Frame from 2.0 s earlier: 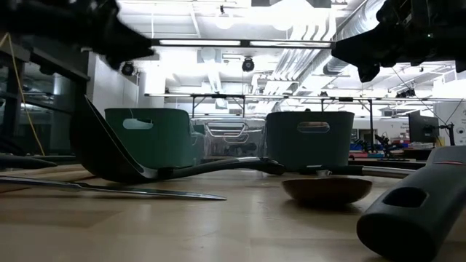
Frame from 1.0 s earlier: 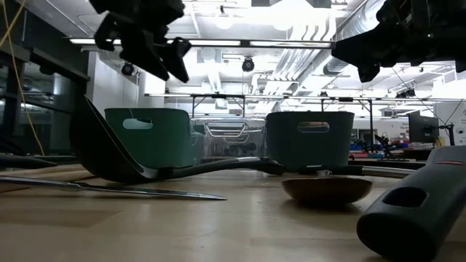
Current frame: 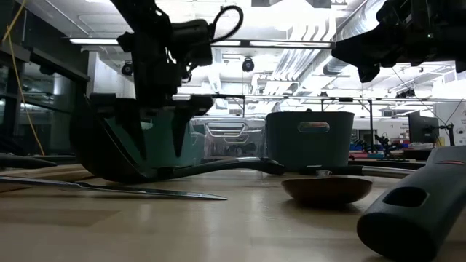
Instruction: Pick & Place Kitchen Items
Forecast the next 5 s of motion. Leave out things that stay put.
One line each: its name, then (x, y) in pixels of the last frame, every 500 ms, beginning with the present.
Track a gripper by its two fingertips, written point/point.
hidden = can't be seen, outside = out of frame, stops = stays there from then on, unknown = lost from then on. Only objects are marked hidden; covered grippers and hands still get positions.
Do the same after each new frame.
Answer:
silver table knife: hidden hidden hidden hidden (188, 141) (216, 82) (239, 40) (253, 29) (256, 22) stops
robot's left gripper: (175, 156)/(146, 159) (184, 171)/(155, 174) (170, 179)/(152, 179) (161, 180)/(159, 180) (181, 147)/(179, 147) (217, 78)/(216, 79) (247, 40)/(246, 40) (260, 24)/(260, 23) (262, 15)/(263, 14) stops
robot's right gripper: (335, 46)/(331, 53) (335, 47)/(331, 53) (335, 47)/(331, 53) (335, 47)/(331, 53) (335, 47)/(331, 53) (335, 48)/(331, 54) (335, 49)/(331, 55) (335, 52)/(332, 58) (338, 42)/(334, 51) (327, 41)/(325, 50) (286, 36)/(288, 52)

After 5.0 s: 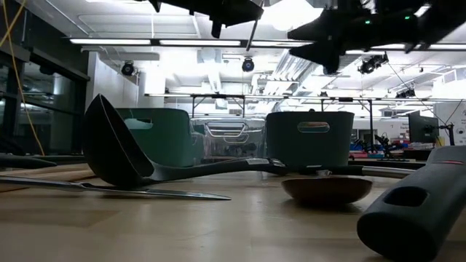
silver table knife: (257, 20) (257, 20) (258, 19) (258, 19) (258, 21) (258, 29) (272, 50) (296, 67) (304, 103) (309, 115) (312, 116)
robot's left gripper: (262, 15)/(263, 14) (263, 12)/(264, 11) (264, 12)/(264, 11) (264, 11)/(264, 10) (263, 13)/(264, 10) (260, 19)/(262, 15) (257, 22)/(261, 16) (236, 27)/(242, 21) (206, 10)/(211, 4) (200, 12)/(205, 6) (200, 13)/(205, 7)
robot's right gripper: (286, 36)/(288, 52) (248, 21)/(250, 42) (247, 29)/(247, 40) (247, 26)/(247, 31) (247, 26)/(247, 31) (251, 41)/(251, 45) (254, 53)/(255, 54) (290, 88)/(290, 89) (303, 114)/(304, 114) (307, 120)/(308, 120) (312, 123)/(313, 124)

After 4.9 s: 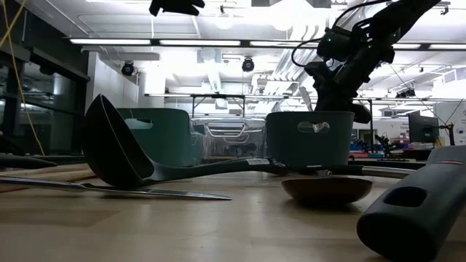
robot's left gripper: (200, 13)/(205, 7) (199, 13)/(204, 7) (199, 13)/(204, 7) (199, 14)/(204, 8) (190, 21)/(194, 14) (165, 24)/(165, 11) (131, 26)/(130, 10) (117, 51)/(113, 38) (91, 70)/(70, 44) (66, 119)/(18, 107) (55, 144)/outside
robot's right gripper: (312, 123)/(313, 124) (313, 123)/(313, 124) (312, 122)/(317, 126) (306, 101)/(309, 107) (312, 68)/(314, 75) (316, 54)/(318, 60) (330, 31)/(329, 38) (333, 27)/(332, 34) (333, 39)/(333, 46) stops

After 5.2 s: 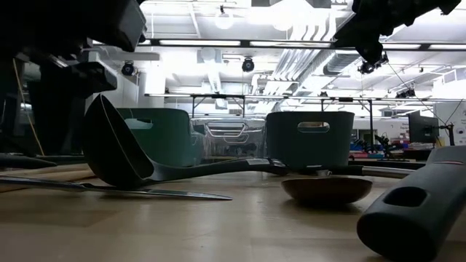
silver table knife: (93, 188) (93, 188) (93, 188) (88, 189) (74, 191) (62, 99) hidden hidden (288, 9) (293, 6) (298, 2)
robot's left gripper: (50, 154)/outside (43, 185)/outside (23, 198)/outside outside outside outside outside (264, 4)/(266, 2) (291, 12)/(293, 10) (302, 4)/(304, 2) outside
robot's right gripper: (335, 38)/(334, 45) (335, 38)/(334, 45) (335, 39)/(335, 45) (335, 39)/(335, 45) (335, 39)/(335, 45) (335, 39)/(335, 45) (337, 34)/(336, 41) (338, 28)/(335, 35) (348, 9)/(336, 28) outside outside

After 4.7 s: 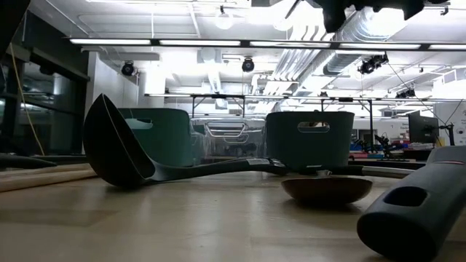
silver table knife: (297, 3) (298, 2) (299, 1) (299, 6) (298, 19) (298, 33) (298, 59) (302, 101) (307, 122) hidden hidden
robot's left gripper: outside outside outside outside (297, 8)/(307, 1) (254, 23)/(263, 19) (205, 11)/(212, 11) (188, 25)/(192, 26) (183, 37)/(185, 38) stops
robot's right gripper: outside outside outside outside outside (299, 11)/(298, 13) (281, 56)/(281, 57) (295, 113)/(296, 114) (304, 125)/(306, 126) (316, 130)/(318, 131) (314, 129)/(318, 131)

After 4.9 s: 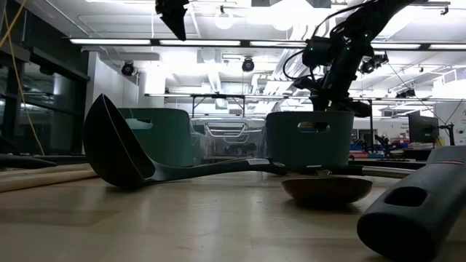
robot's left gripper: (183, 40)/(185, 41) (183, 40)/(185, 41) (182, 40)/(184, 41) (181, 41)/(183, 41) (182, 41)/(184, 41) (164, 45)/(169, 43) (144, 63)/(151, 62) (105, 75)/(115, 77) (34, 80)/(53, 89) outside/(7, 133) outside
robot's right gripper: (314, 129)/(318, 131) (313, 129)/(318, 131) (310, 122)/(319, 127) (312, 91)/(318, 97) (313, 70)/(317, 77) (320, 53)/(322, 60) (330, 42)/(332, 48) (334, 40)/(335, 47) (336, 36)/(336, 43) (337, 32)/(336, 40) (336, 32)/(336, 40)

